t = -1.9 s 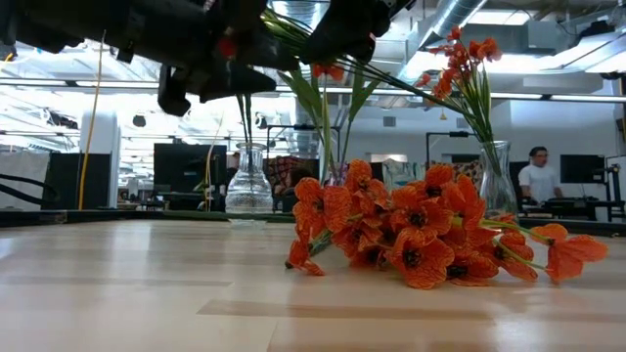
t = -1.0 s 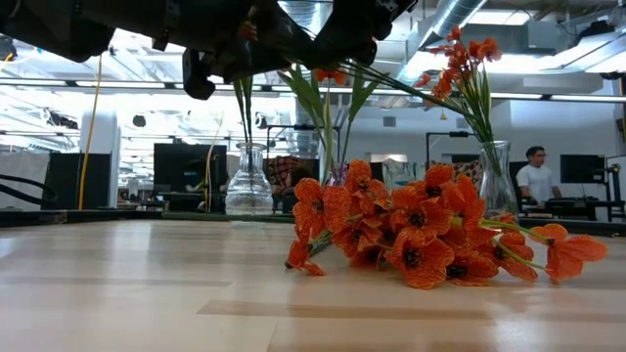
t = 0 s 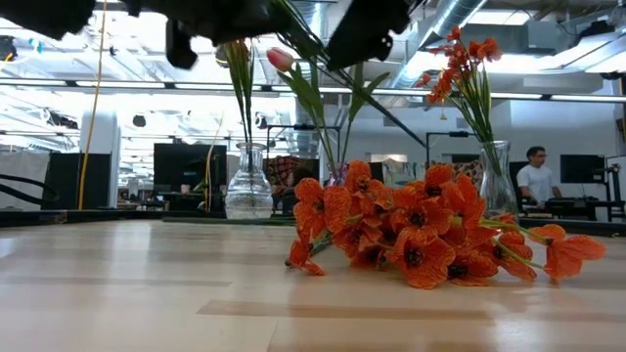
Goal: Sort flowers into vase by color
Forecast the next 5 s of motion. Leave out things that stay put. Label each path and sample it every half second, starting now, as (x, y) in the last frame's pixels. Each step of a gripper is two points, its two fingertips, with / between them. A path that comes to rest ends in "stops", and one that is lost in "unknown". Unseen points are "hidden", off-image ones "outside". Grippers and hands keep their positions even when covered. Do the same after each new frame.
red flower bunch with long stems: (313, 51) (290, 29) (267, 6) (252, 13) (240, 26) (234, 37) (235, 44) (237, 51) (239, 63) (242, 88) (243, 93)
robot's left gripper: (288, 25)/(288, 25) outside outside outside outside outside (226, 14)/(226, 14) (226, 10)/(226, 10) (234, 27)/(234, 27) (230, 59)/(230, 59) (229, 65)/(233, 65)
robot's right gripper: (325, 54)/(327, 70) (346, 45)/(346, 62) (346, 54)/(346, 69) stops

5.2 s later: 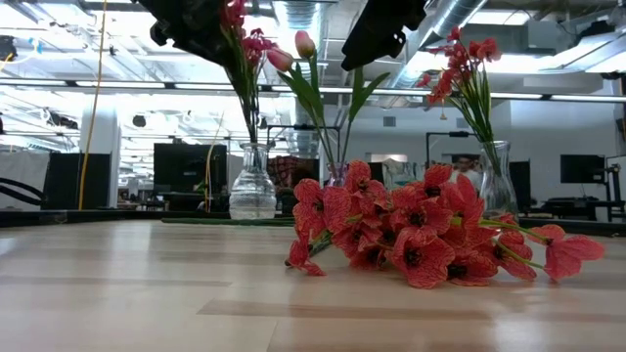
orange flower bunch: (425, 227) (425, 227) (425, 227) (425, 227) (425, 227) (425, 227) (425, 227) (408, 222) (378, 215) (360, 167) (416, 51)
orange flower bunch: (372, 223) (372, 223) (372, 223) (372, 223) (372, 223) (372, 223) (372, 223) (384, 224) (404, 226) (420, 225) (438, 225)
small red flower bunch with gray-green stem: (337, 227) (337, 227) (337, 227) (337, 227) (337, 227) (337, 227) (337, 227) (341, 227) (348, 227) (353, 227) (362, 227)
robot's left gripper: (227, 65)/(235, 65) (213, 61)/(219, 59) (180, 67)/(181, 55) (184, 89)/(181, 70) (263, 111)/(267, 97) (290, 163)/(299, 157) (287, 167)/(296, 161) stops
robot's right gripper: (346, 53)/(346, 69) (346, 53)/(346, 69) (347, 54)/(347, 70) (378, 62)/(372, 77) (418, 66)/(405, 81) (438, 61)/(416, 77) (431, 140)/(391, 135) (417, 235)/(373, 218) (410, 249)/(390, 241) (400, 208)/(388, 205) (406, 62)/(399, 63)

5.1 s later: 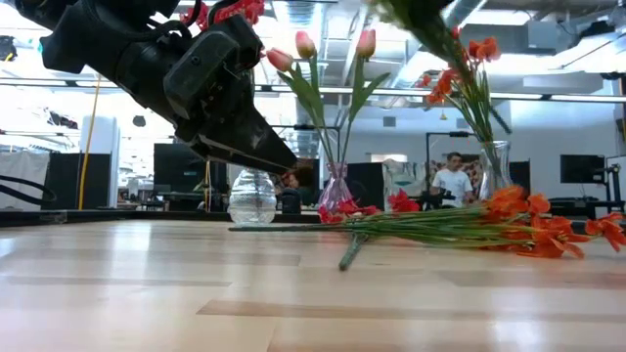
orange flower bunch: (430, 27) (477, 10) (485, 9) (492, 8) (499, 8) (501, 19) (504, 27) (506, 26) (494, 13) (487, 3) (494, 9)
robot's right gripper: (410, 33)/(403, 35) outside outside outside outside (489, 6)/(492, 6) (493, 25)/(497, 25) (500, 27)/(503, 28) outside/(492, 2) outside outside

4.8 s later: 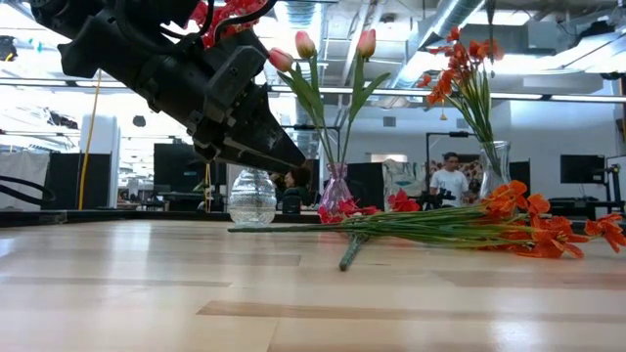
orange flower bunch: (490, 2) (499, 20) (505, 34) (499, 26) (498, 61) (496, 84) (496, 98) (496, 112) (497, 119) stops
robot's left gripper: (289, 170)/(302, 164) (288, 169)/(302, 163) (288, 169)/(302, 163) (288, 169)/(302, 163) (288, 170)/(302, 163) (288, 170)/(302, 163) (288, 170)/(302, 163) (288, 170)/(302, 163) (288, 170)/(302, 163) (289, 169)/(303, 162) (305, 148)/(319, 136)
robot's right gripper: outside outside (496, 31)/(497, 32) (493, 13)/(494, 15) (486, 54)/(487, 55) (486, 59)/(489, 60) (489, 54)/(500, 58) (493, 69)/(509, 76) (498, 86)/(510, 92) (509, 110)/(514, 119) (523, 100)/(520, 119)

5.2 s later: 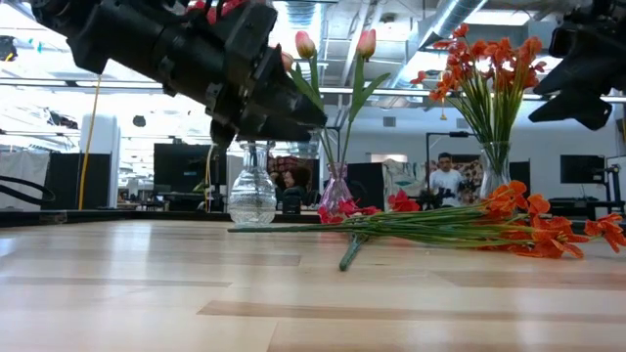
orange flower bunch: (442, 226) (442, 226) (442, 226) (442, 226) (441, 226) (438, 226) (426, 222) (410, 204) (385, 146) (369, 71) (381, 31)
robot's left gripper: (310, 139)/(325, 125) (351, 89)/(367, 76) (368, 69)/(383, 52) (432, 140)/(451, 140) (418, 212)/(435, 220) (409, 222)/(425, 230) (406, 238)/(420, 246) (419, 220)/(419, 220) (400, 159)/(401, 159) (365, 80)/(366, 79) (405, 22)/(406, 21)
robot's right gripper: (532, 95)/(528, 121) (519, 89)/(516, 117) (518, 104)/(512, 129) (512, 106)/(507, 131) (512, 118)/(508, 140) (511, 122)/(507, 143) (506, 112)/(503, 136) (498, 74)/(494, 104) (496, 41)/(491, 78) (503, 40)/(495, 77) outside/(446, 32)

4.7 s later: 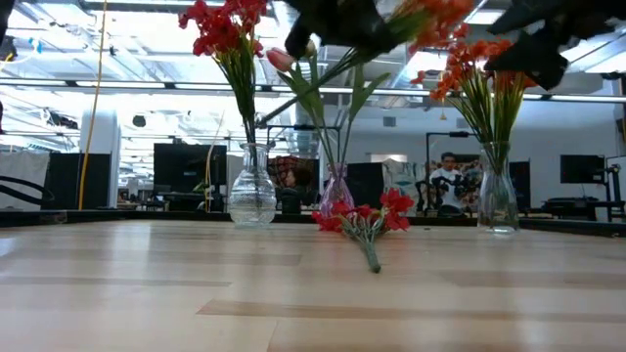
orange flower bunch: (377, 44) (383, 22) (386, 19) (387, 17) (409, 20) (445, 25) (477, 30) (491, 33) (493, 27) (489, 17) (489, 14)
robot's left gripper: (389, 51)/(390, 50) (410, 13)/(411, 12) (412, 6)/(413, 5) (412, 6)/(413, 5) (420, 3)/outside (404, 16)/(419, 0) (391, 36)/(405, 22) stops
robot's right gripper: (492, 36)/(485, 74) outside/(430, 14) outside/(410, 17) outside/(406, 3) outside outside outside outside outside outside outside

